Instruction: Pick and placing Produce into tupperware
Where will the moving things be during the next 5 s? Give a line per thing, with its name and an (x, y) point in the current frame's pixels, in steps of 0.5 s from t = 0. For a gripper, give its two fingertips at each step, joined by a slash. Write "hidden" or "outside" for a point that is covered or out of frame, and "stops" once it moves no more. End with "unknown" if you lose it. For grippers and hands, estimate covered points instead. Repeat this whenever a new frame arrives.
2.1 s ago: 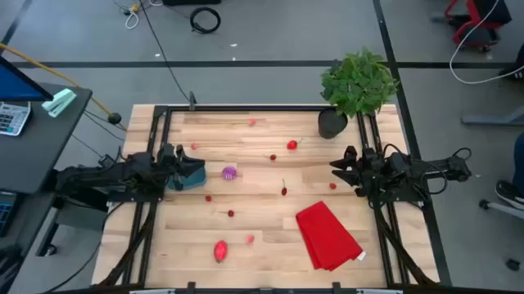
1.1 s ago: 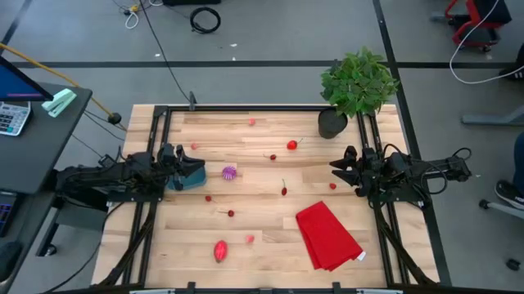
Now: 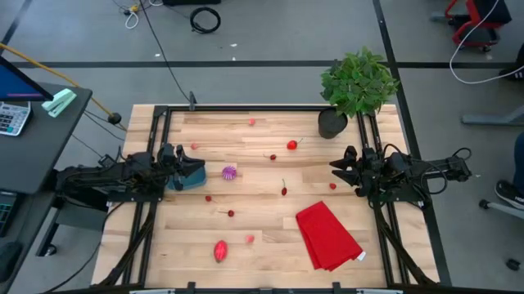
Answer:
robot's left gripper: (205, 162)/(205, 163) (191, 156)/(191, 157) (202, 127)/(203, 128) (212, 139)/(214, 140) (232, 139)/(233, 140) (240, 134)/(241, 135) (230, 137)/(230, 138) (220, 141)/(221, 142) stops
robot's right gripper: (332, 171)/(329, 164) (332, 171)/(329, 164) (331, 172)/(329, 164) (331, 172)/(329, 164) (334, 157)/(332, 151) (334, 141)/(334, 131) (284, 137)/(287, 127) (310, 172)/(316, 163) (310, 189)/(316, 181) (302, 181)/(309, 174) (290, 179)/(296, 172)

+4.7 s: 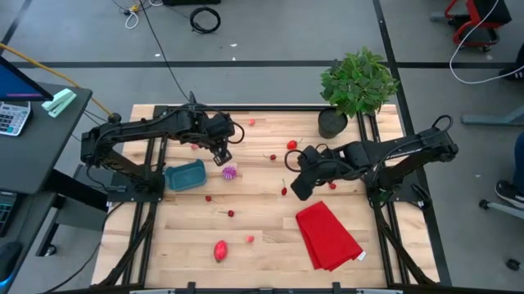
robot's left gripper: (221, 141)/(221, 142) (220, 139)/(223, 143) (225, 135)/(229, 142) (225, 135)/(230, 141) (225, 135)/(229, 141) (226, 135)/(230, 141) (226, 135)/(230, 141) (226, 135)/(230, 141) (226, 135)/(230, 140) (226, 135)/(230, 140) (207, 120)/(209, 122)
robot's right gripper: (294, 180)/(301, 174) (289, 170)/(297, 165) (288, 143)/(297, 141) (296, 170)/(304, 164) (324, 193)/(336, 185) (328, 194)/(339, 187) (324, 189)/(335, 182) (324, 190)/(335, 184) (326, 190)/(333, 186) (322, 190)/(327, 188) (268, 166)/(272, 164)

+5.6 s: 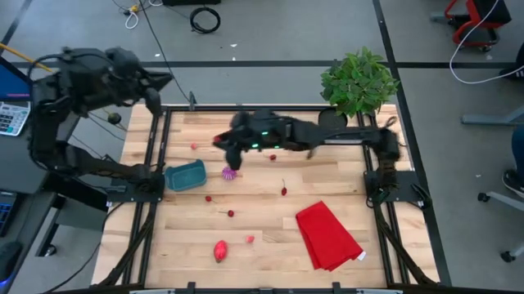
small red fruit: (217, 140) (205, 160) (193, 175) (186, 175) (175, 177) stops
robot's left gripper: (170, 74)/(171, 76) (164, 74)/(165, 76) (163, 80)/(165, 81) (167, 81)/(168, 82) (170, 82)/(171, 83) (169, 98)/(172, 101) (181, 133)/(189, 137) (190, 147)/(197, 149) (189, 141)/(197, 143) (189, 144)/(196, 146) (192, 146)/(197, 147)
robot's right gripper: (210, 144)/(213, 138) (200, 172)/(202, 167) (192, 181)/(193, 175) (197, 172)/(199, 165) (194, 174)/(196, 166) (212, 162)/(215, 153) (234, 133)/(238, 124) (237, 138)/(241, 129) (239, 143)/(242, 134) stops

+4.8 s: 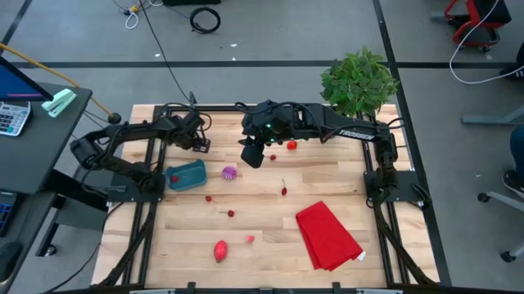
robot's left gripper: (191, 144)/(198, 146) (194, 148)/(197, 149) (189, 153)/(190, 154) (188, 166)/(190, 167) (178, 177)/(182, 180) (185, 171)/(191, 177) (212, 136)/(217, 143) (226, 124)/(231, 130) (228, 128)/(233, 134) stops
robot's right gripper: (239, 142)/(242, 134) (239, 142)/(242, 134) (239, 142)/(242, 134) (239, 142)/(242, 134) (239, 142)/(242, 134) (239, 142)/(242, 134) (272, 138)/(278, 131) (279, 156)/(285, 148) (299, 160)/(303, 152) (302, 147)/(301, 140) (304, 143)/(302, 136)

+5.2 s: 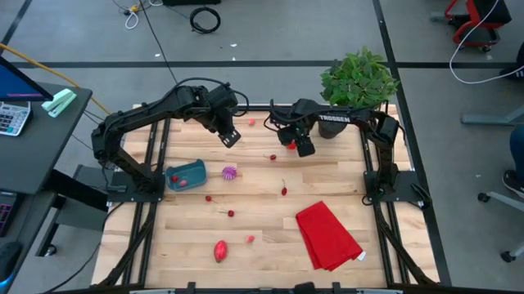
large red cherry: (292, 145) (292, 145) (292, 145) hidden hidden hidden hidden hidden (197, 154) (190, 166) (196, 166)
robot's left gripper: (228, 129)/(232, 134) (228, 129)/(232, 134) (228, 128)/(232, 134) (228, 128)/(232, 134) (228, 128)/(232, 134) (228, 128)/(232, 134) (225, 127)/(228, 133) (193, 97)/(197, 102) (160, 55)/(165, 59) (152, 54)/(158, 58) (155, 60)/(160, 64)
robot's right gripper: (301, 142)/(299, 135) (304, 147)/(301, 141) (299, 144)/(297, 137) (299, 144)/(297, 137) (304, 148)/(302, 142) (302, 147)/(300, 141) (299, 149)/(299, 148) (261, 148)/(261, 148) (205, 163)/(205, 163) (190, 172)/(190, 172) (200, 165)/(200, 165)

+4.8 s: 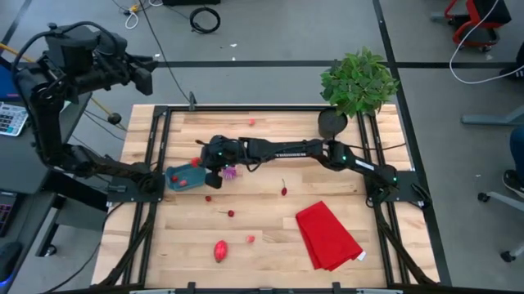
large red cherry: (196, 162) (194, 173) (197, 173) (199, 172) (199, 174) (198, 177) (197, 179) hidden hidden hidden hidden
robot's left gripper: (153, 60)/(158, 63) (157, 60)/(162, 64) (158, 61)/(163, 65) (157, 62)/(163, 65) (157, 62)/(163, 65) (157, 65)/(162, 69) (170, 86)/(174, 90) (193, 144)/(195, 149) (222, 202)/(221, 206) (216, 201)/(214, 209) (219, 201)/(217, 209)
robot's right gripper: (200, 166)/(200, 166) (200, 174)/(200, 174) (201, 171)/(201, 171) (203, 172)/(203, 172) (203, 175)/(203, 174) (203, 176)/(204, 173) (208, 168)/(209, 164) (250, 163)/(251, 158) (263, 152)/(264, 146) stops

